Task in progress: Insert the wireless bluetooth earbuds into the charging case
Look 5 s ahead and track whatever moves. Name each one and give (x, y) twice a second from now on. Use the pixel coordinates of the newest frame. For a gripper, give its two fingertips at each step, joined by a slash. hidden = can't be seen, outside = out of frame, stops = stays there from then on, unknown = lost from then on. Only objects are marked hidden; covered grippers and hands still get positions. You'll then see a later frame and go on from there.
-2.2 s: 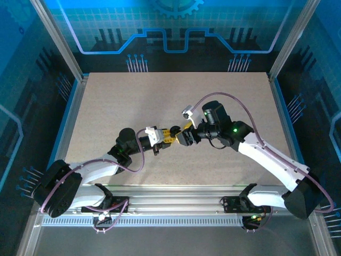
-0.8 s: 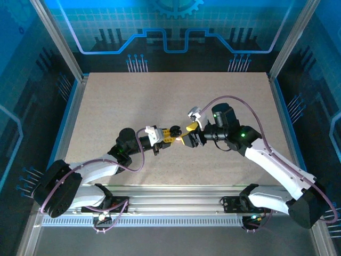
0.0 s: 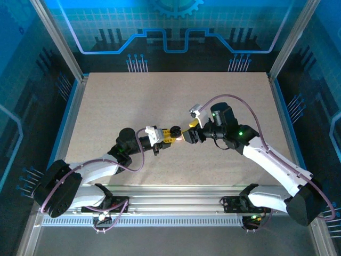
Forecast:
black charging case: (175, 131) (177, 134) (179, 137) (180, 138) (180, 139) (180, 139) (180, 139) (180, 138) (181, 138) (192, 132) (210, 128)
robot's left gripper: (174, 134)/(175, 138) (176, 136)/(177, 140) (178, 140)/(179, 144) (178, 140)/(179, 144) (179, 139)/(179, 143) (178, 139)/(178, 142) (179, 139)/(179, 142) (179, 139)/(179, 142) (178, 136)/(180, 145) (172, 126)/(179, 140) (162, 118)/(173, 128)
robot's right gripper: (183, 133)/(190, 125) (189, 139)/(195, 128) (187, 146)/(190, 131) (182, 145)/(183, 134) (187, 148)/(187, 137) (185, 145)/(185, 135) (187, 144)/(188, 133) (183, 141)/(183, 134) (182, 140)/(182, 137) (192, 131)/(193, 128) (212, 127)/(214, 125)

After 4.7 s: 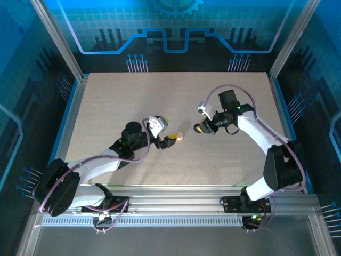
black charging case: (199, 128) (218, 128) (223, 131) (225, 131) (225, 131) (225, 131) hidden hidden hidden hidden hidden
robot's left gripper: (168, 121)/(177, 134) (161, 118)/(172, 128) (161, 119)/(172, 128) (161, 118)/(172, 127) (152, 116)/(166, 122) (138, 117)/(153, 117) (136, 117)/(151, 117) (136, 117)/(151, 116) (136, 117)/(151, 116) (143, 116)/(156, 117) (156, 113)/(165, 116)
robot's right gripper: (199, 128)/(201, 126) (218, 127)/(220, 126) (223, 129)/(225, 129) (224, 130)/(230, 129) (215, 120)/(225, 117) (181, 127)/(193, 125) (174, 134)/(187, 131) (174, 137)/(186, 135) (175, 137)/(184, 135) (180, 132)/(187, 129) (184, 132)/(189, 124)

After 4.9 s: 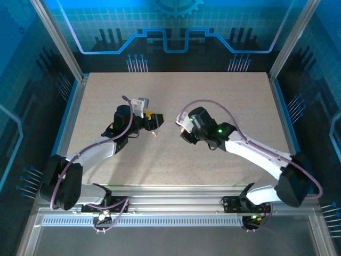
robot's left gripper: (153, 113)/(163, 115) (170, 121)/(175, 126) (178, 129)/(182, 133) (179, 128)/(183, 132) (183, 129)/(184, 131) (182, 129)/(183, 130) (178, 132)/(179, 134) (180, 134)/(180, 136) (180, 135)/(180, 137) (179, 132)/(179, 142) (180, 134)/(180, 143)
robot's right gripper: (184, 133)/(189, 126) (186, 133)/(190, 125) (184, 134)/(188, 126) (183, 135)/(186, 127) (182, 135)/(186, 126) (181, 136)/(187, 123) (190, 134)/(195, 122) (185, 136)/(185, 127) (183, 136)/(182, 132) stops

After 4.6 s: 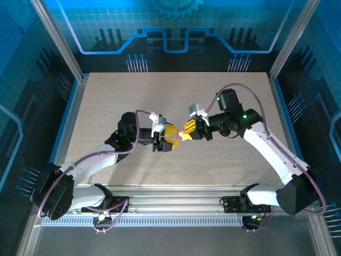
pink charging case: (182, 135) (181, 136) (181, 136) (181, 136) (181, 135) (181, 134) (168, 125) (154, 121) (140, 122) (127, 124) (126, 124)
robot's left gripper: (179, 133)/(179, 142) (180, 134)/(180, 143) (180, 136)/(180, 141) (180, 137)/(180, 140) (180, 137)/(180, 139) (180, 137)/(180, 139) (174, 129)/(175, 132) (147, 122)/(149, 123) (132, 126)/(134, 126) (129, 126)/(131, 126) (127, 127)/(130, 126)
robot's right gripper: (184, 134)/(184, 131) (184, 133)/(184, 131) (182, 135)/(182, 132) (182, 137)/(182, 129) (182, 135)/(183, 127) (186, 126)/(188, 118) (187, 120)/(191, 114) (168, 119)/(173, 116) (156, 125)/(162, 122) (153, 126)/(159, 123) (152, 128)/(158, 125)

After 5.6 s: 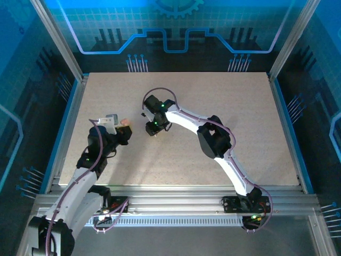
pink charging case: (125, 124) (126, 124) (127, 124) (134, 124) (147, 123) (160, 121) (165, 122) (168, 124) (169, 125) stops
pink earbud: (154, 133) (154, 133) hidden hidden hidden hidden hidden (167, 122) (167, 122) (168, 124) (168, 125)
robot's left gripper: (127, 126)/(130, 126) (128, 127)/(130, 127) (129, 127)/(131, 127) (135, 127)/(137, 127) (148, 126)/(150, 126) (160, 126)/(162, 127) (167, 124)/(168, 126) (170, 126)/(170, 128) (170, 126)/(171, 128) (170, 127)/(171, 129) (171, 129)/(172, 131)
robot's right gripper: (151, 133)/(156, 130) (153, 133)/(156, 131) (156, 134)/(158, 132) (162, 127)/(164, 125) (170, 121)/(173, 120) (175, 118)/(177, 117) (171, 121)/(173, 119) (169, 118)/(170, 116) (168, 119)/(170, 117) (170, 121)/(171, 118) (170, 123)/(171, 120)

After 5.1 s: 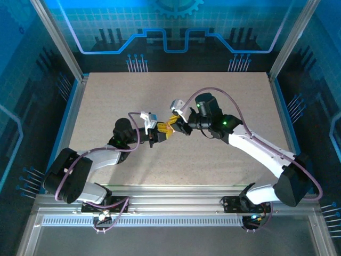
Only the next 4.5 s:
pink charging case: (170, 127) (170, 128) (170, 129) (170, 131) (169, 130) (169, 130) (170, 132) (171, 138) stops
pink earbud: (168, 125) (168, 126) (168, 127) (168, 129) (168, 129) (168, 129) (169, 131) (171, 137) stops
robot's left gripper: (171, 129)/(172, 131) (171, 129)/(172, 132) (171, 130)/(172, 132) (171, 132)/(171, 135) (170, 132)/(171, 135) (170, 131)/(171, 134) (168, 135)/(169, 138) (170, 140)/(171, 143) stops
robot's right gripper: (170, 123)/(171, 120) (170, 125)/(171, 122) (170, 126)/(171, 123) (171, 129)/(171, 126) (170, 131)/(171, 126) (173, 133)/(176, 126) (192, 128)/(196, 124) (200, 127)/(205, 126) (199, 125)/(204, 124) (197, 124)/(203, 124)

